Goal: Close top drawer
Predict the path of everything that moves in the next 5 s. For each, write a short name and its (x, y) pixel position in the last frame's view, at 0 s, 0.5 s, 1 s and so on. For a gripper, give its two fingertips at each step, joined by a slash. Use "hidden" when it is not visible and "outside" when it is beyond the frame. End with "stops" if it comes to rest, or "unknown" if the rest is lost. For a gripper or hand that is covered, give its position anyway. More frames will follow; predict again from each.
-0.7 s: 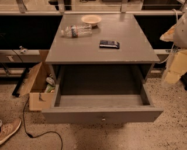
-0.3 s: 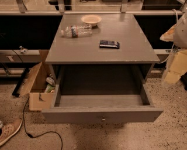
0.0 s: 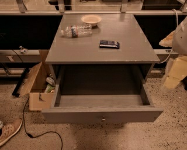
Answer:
grey wooden drawer: (102, 96) (102, 96) (102, 96) (102, 96) (102, 96) (102, 96) (102, 96) (102, 94) (102, 93) (102, 92) (101, 90)
robot gripper with yellow fingers: (160, 44)/(164, 90) (152, 65)/(156, 109) (143, 89)/(144, 118) (136, 107)/(135, 121) (135, 113)/(135, 123) (134, 119)/(135, 124) (132, 122)/(133, 125) (129, 120)/(129, 123) (128, 118)/(128, 121) (128, 115)/(128, 118) (126, 107)/(126, 110)

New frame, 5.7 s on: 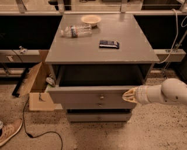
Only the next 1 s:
grey wooden drawer: (101, 85) (100, 82) (100, 80)
robot gripper with yellow fingers: (123, 96)/(123, 98) (121, 90)/(121, 92) (121, 84)/(121, 86)

